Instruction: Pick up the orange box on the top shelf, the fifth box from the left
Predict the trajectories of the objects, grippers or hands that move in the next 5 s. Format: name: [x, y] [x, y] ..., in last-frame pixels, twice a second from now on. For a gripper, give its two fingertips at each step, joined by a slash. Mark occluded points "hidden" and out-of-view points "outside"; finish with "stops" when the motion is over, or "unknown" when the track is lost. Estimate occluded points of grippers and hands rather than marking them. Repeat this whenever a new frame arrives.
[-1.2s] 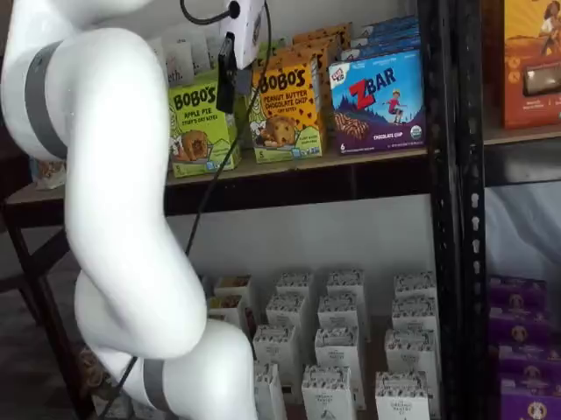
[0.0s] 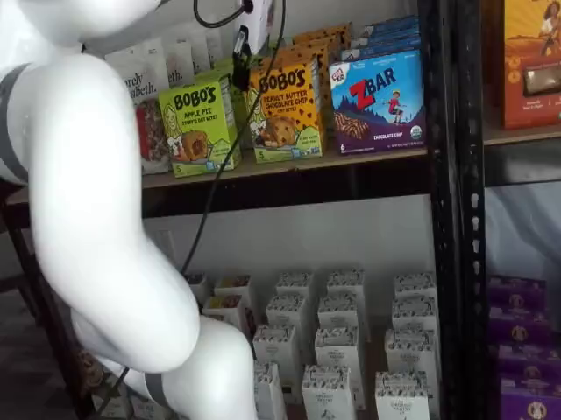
gripper: [244, 86]/[261, 54] [263, 86]/[279, 50] [278, 102]/[291, 66] [276, 94]/[289, 61] [283, 93]/[294, 66] [283, 90]/[294, 64] [283, 97]/[293, 71] [282, 104]/[293, 79] [281, 103]/[291, 80] stops

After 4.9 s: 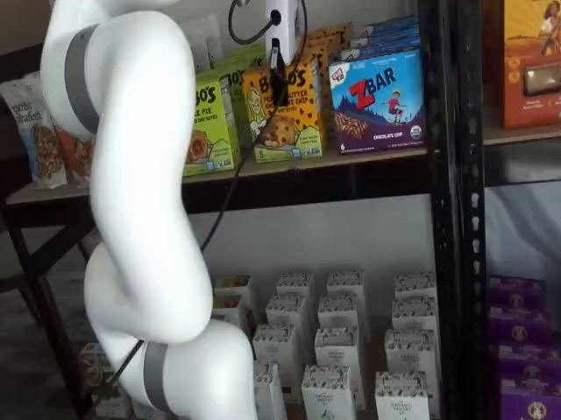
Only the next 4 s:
orange Bobo's peanut butter chocolate chip box: [285, 109] [285, 109] [285, 109] [284, 108] [283, 107] [283, 106] [280, 104] [275, 112] [268, 121]
gripper: [283, 100]/[290, 83] [283, 100]/[290, 83] [282, 100]/[289, 83] [282, 99]/[287, 87] [282, 98]/[287, 86] [281, 97]/[286, 85] [277, 94]/[283, 82] [271, 98]/[277, 88] [265, 107]/[271, 97]

